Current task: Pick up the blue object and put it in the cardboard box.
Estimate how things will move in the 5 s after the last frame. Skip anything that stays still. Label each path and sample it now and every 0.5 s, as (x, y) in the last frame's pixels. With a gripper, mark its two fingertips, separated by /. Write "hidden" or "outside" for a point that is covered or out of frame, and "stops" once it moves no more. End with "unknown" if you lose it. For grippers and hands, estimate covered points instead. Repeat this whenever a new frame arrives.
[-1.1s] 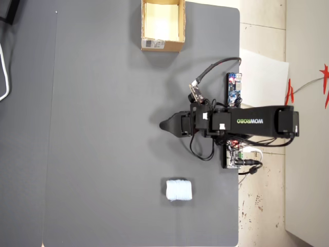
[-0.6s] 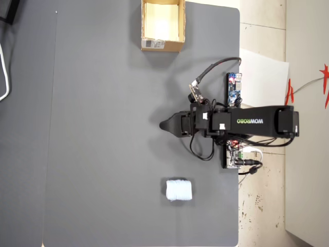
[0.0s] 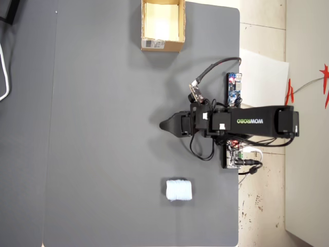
light blue yarn spool: (179, 190) (179, 190) (179, 190) (179, 190) (179, 190) (179, 190) (179, 190) (179, 189) (178, 187) (170, 180) (162, 142)
black robot gripper: (160, 125)/(161, 126) (160, 125)/(161, 126) (160, 125)/(161, 125) (159, 127)/(161, 127) (161, 148)/(164, 146) (169, 179)/(172, 172) (177, 193)/(179, 178) (181, 200)/(182, 180) (177, 197)/(179, 179) (167, 191)/(171, 173) (159, 144)/(164, 138)

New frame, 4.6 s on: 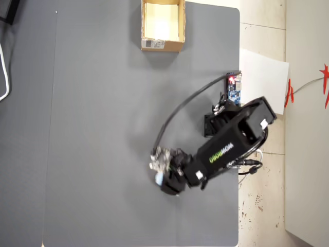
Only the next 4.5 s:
light blue yarn spool: (168, 179) (160, 133) (152, 87) (153, 45) (162, 23) (165, 21) (166, 18) stops
black robot gripper: (165, 189)/(170, 172) (158, 133)/(163, 129) (150, 76)/(157, 86) (152, 27)/(158, 48) (164, 6)/(167, 30) (163, 6)/(167, 26) (155, 20)/(160, 32) (146, 91)/(148, 92) (159, 119)/(161, 119) (160, 119)/(161, 120)

